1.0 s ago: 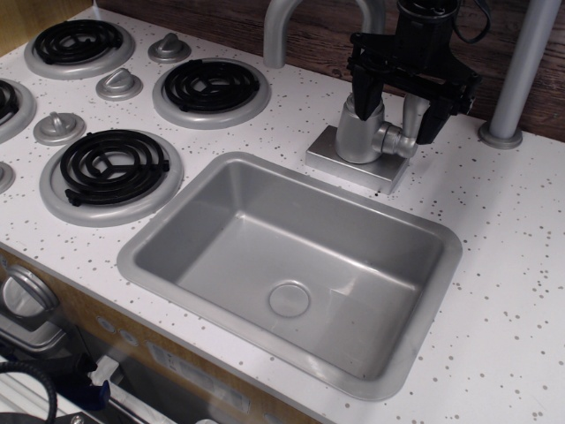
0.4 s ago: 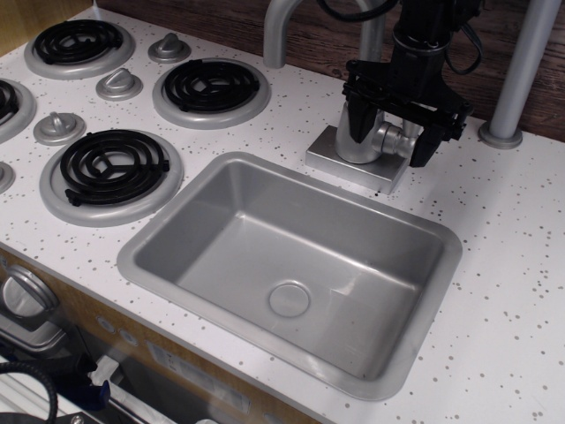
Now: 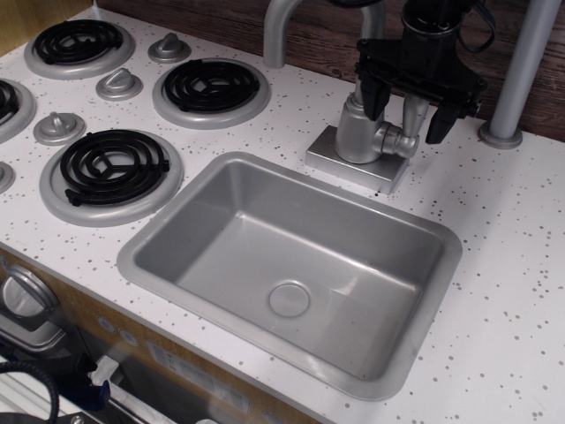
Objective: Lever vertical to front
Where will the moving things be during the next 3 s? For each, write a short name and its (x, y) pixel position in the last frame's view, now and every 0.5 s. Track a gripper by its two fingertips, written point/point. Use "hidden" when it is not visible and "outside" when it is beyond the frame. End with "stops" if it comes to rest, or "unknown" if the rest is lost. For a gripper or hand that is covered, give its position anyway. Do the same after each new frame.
silver faucet lever: (411, 120) (411, 120) (412, 120) (411, 121) (408, 125) (402, 137) (395, 164)
black robot gripper: (372, 119)/(433, 143) (383, 107)/(442, 129) (395, 108)/(439, 123) (396, 111)/(429, 121) (390, 121)/(421, 131) (382, 144)/(412, 154) (369, 187)/(399, 196)

